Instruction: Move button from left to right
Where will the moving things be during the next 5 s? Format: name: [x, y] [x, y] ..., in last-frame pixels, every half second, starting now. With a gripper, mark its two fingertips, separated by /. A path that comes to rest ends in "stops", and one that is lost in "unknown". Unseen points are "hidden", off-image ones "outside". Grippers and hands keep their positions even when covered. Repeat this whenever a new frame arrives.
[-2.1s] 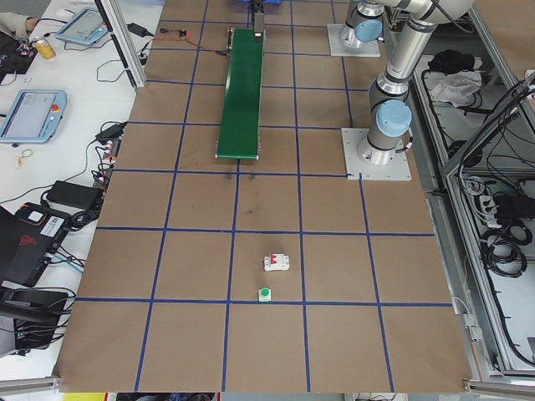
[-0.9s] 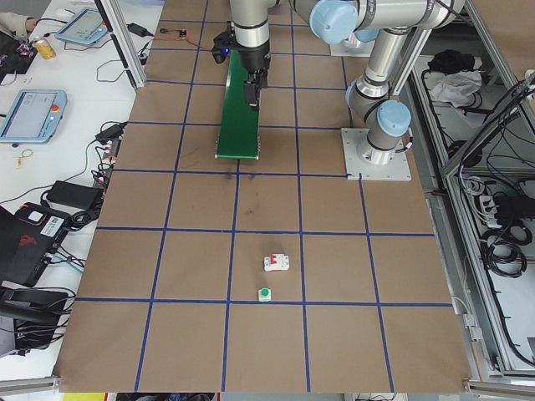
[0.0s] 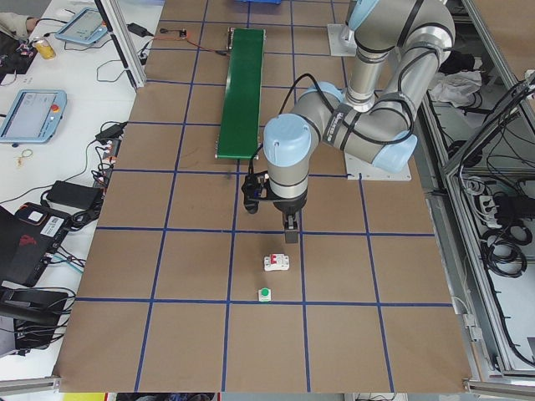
white push button with green cap: [264, 294] [264, 294] [264, 294] hidden hidden hidden hidden hidden hidden [251, 254] [233, 187]
right gripper: [291, 242]/[288, 220] [288, 271]/[281, 247] [285, 300]/[275, 275] [281, 315]/[271, 288] [278, 319]/[267, 290] [275, 321]/[265, 292] [273, 320]/[263, 293] [270, 307]/[260, 284] [268, 293]/[258, 275] [260, 263]/[251, 250] [241, 188]/[232, 180]

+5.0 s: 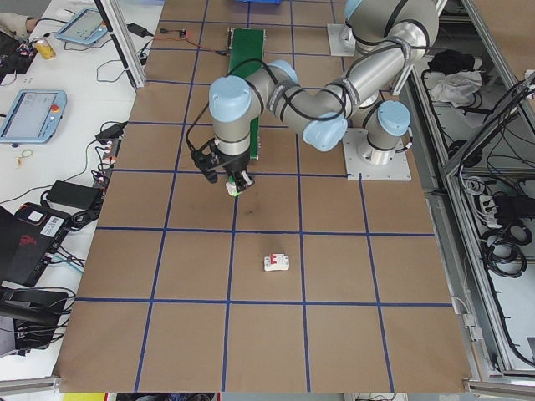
white push button with green cap: [233, 189] [237, 162] [241, 135] [242, 120] [239, 129] [238, 133] [237, 135] [238, 137] hidden hidden hidden
right gripper: [241, 190]/[232, 181] [244, 161]/[234, 156] [247, 132]/[236, 131] [248, 116]/[236, 117] [246, 125]/[234, 126] [244, 129]/[232, 129] [244, 131]/[231, 131] [245, 132]/[231, 132] [249, 133]/[228, 132] [252, 133]/[223, 131] [255, 108]/[229, 103]

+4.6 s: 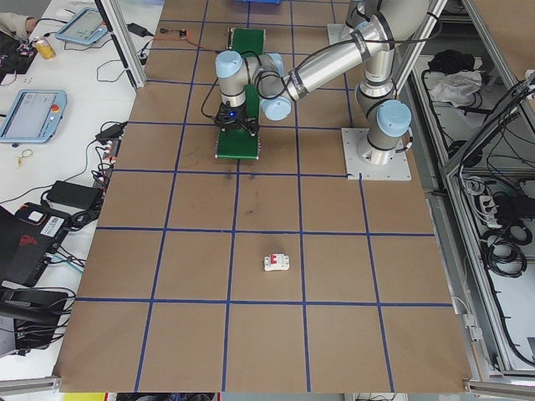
white push button with green cap: hidden hidden hidden [243, 88] [244, 80] [245, 72] [245, 62] [246, 54] [247, 48] [247, 42] hidden
right gripper: [253, 134]/[222, 130] [256, 100]/[231, 95] [259, 67]/[239, 59] [260, 44]/[246, 34] [258, 42]/[249, 32] stops
left gripper: outside outside outside outside outside [242, 28]/[255, 28] [241, 33]/[254, 33] [241, 37]/[254, 37] [242, 39]/[253, 38] [244, 41]/[252, 39] outside

